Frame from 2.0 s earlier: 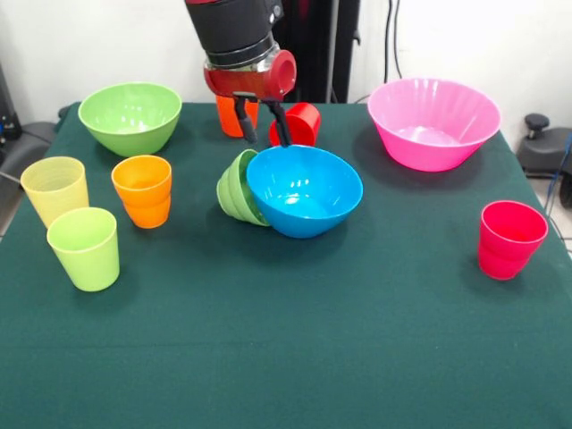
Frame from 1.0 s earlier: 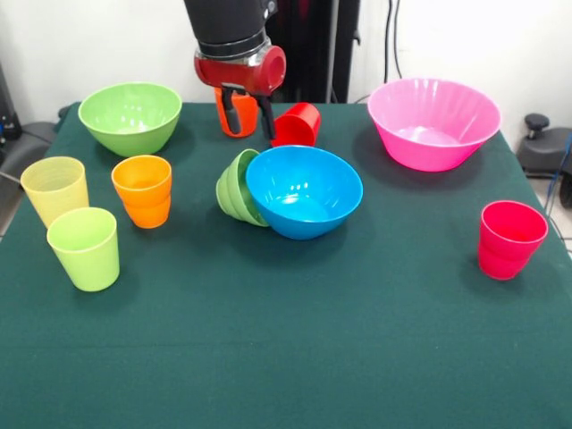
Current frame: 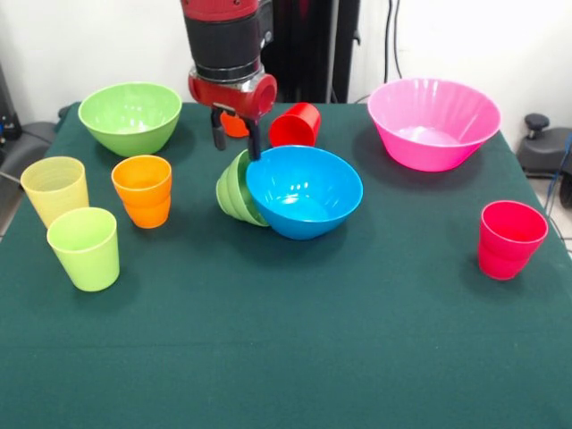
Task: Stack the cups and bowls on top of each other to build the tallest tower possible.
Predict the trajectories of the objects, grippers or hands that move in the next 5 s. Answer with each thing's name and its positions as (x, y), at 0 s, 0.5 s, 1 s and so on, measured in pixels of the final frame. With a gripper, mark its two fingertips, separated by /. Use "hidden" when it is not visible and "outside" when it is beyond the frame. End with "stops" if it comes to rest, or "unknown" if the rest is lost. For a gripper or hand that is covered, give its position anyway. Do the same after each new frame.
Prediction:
small green ridged bowl: (245, 189) (245, 189) (245, 188) (244, 189) (244, 190) (245, 192) (266, 197) (284, 198) (283, 198) (277, 208) (274, 211)
blue bowl: (304, 192) (306, 193) (309, 195) (310, 195) (310, 195) (310, 195) (395, 228) (417, 238) stops
gripper: (252, 158)/(228, 150) (245, 169)/(222, 160) (252, 177)/(229, 169) (251, 178)/(228, 169) (245, 183)/(223, 174) (247, 185)/(225, 177) (241, 181)/(241, 181) (257, 181)/(257, 181) (256, 181)/(256, 181) (256, 182)/(250, 180) (265, 185)/(241, 177)

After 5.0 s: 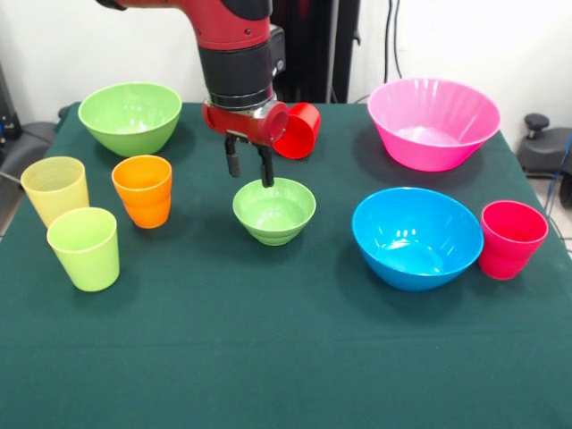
gripper: (265, 185)/(241, 177) (266, 188)/(243, 180) (282, 201)/(256, 192) (292, 214)/(265, 205) (296, 228)/(270, 218) (301, 233)/(275, 222) (304, 246)/(278, 234) (316, 259)/(288, 246) (313, 261)/(285, 248) (297, 262)/(269, 249) (309, 259)/(281, 247)

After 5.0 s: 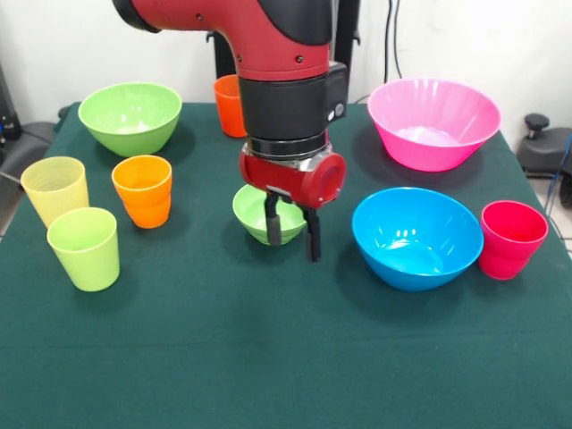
gripper: (309, 259)/(281, 247) (339, 258)/(310, 247) (358, 259)/(328, 249) (376, 259)/(345, 250) (386, 254)/(355, 245) (394, 243)/(365, 234) (408, 231)/(378, 221) (403, 224)/(374, 214) (383, 221)/(356, 210) (365, 220)/(339, 208) (360, 220)/(333, 208)

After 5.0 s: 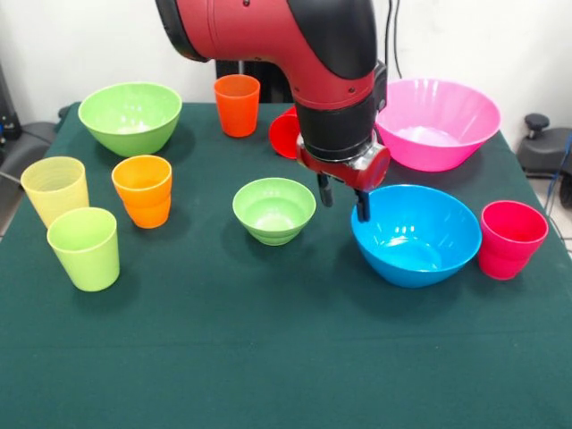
gripper: (360, 220)/(333, 208) (360, 225)/(334, 212) (362, 226)/(336, 214) (364, 228)/(338, 215) (365, 233)/(339, 220) (367, 234)/(342, 222) (368, 234)/(343, 222) (361, 230)/(353, 227) (359, 231)/(356, 230) stops

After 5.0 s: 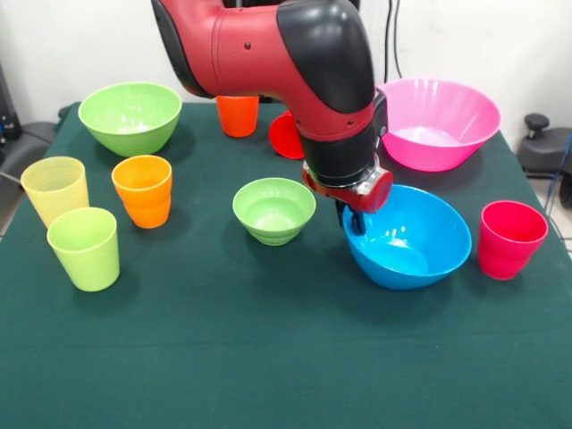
blue bowl: (407, 237) (400, 251) (398, 254) (406, 245) (407, 223) (390, 206) (376, 189) (360, 177) (323, 169) (306, 167) (299, 165)
gripper: (355, 233)/(353, 232) (353, 235)/(353, 235) (354, 232)/(354, 232) (366, 231)/(366, 231) (368, 209)/(368, 209) (352, 190)/(352, 190) (341, 174)/(341, 174) (322, 162)/(322, 162) (294, 154)/(294, 154) (277, 151)/(277, 151) (272, 150)/(272, 150)

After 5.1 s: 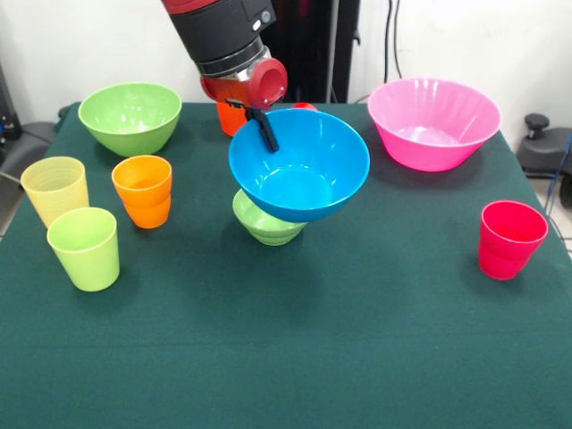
blue bowl: (299, 165) (294, 164) (289, 161) (287, 159) (285, 158) (288, 154) (292, 149) (293, 149) (292, 151) (289, 153) (286, 155)
gripper: (268, 150)/(268, 150) (263, 148)/(263, 148) (259, 146)/(259, 146) (256, 144)/(256, 144) (253, 143)/(253, 143) (257, 138)/(257, 138) (260, 135)/(260, 135) (260, 137)/(260, 137) (259, 137)/(259, 137) (252, 141)/(252, 141) (247, 142)/(247, 142)

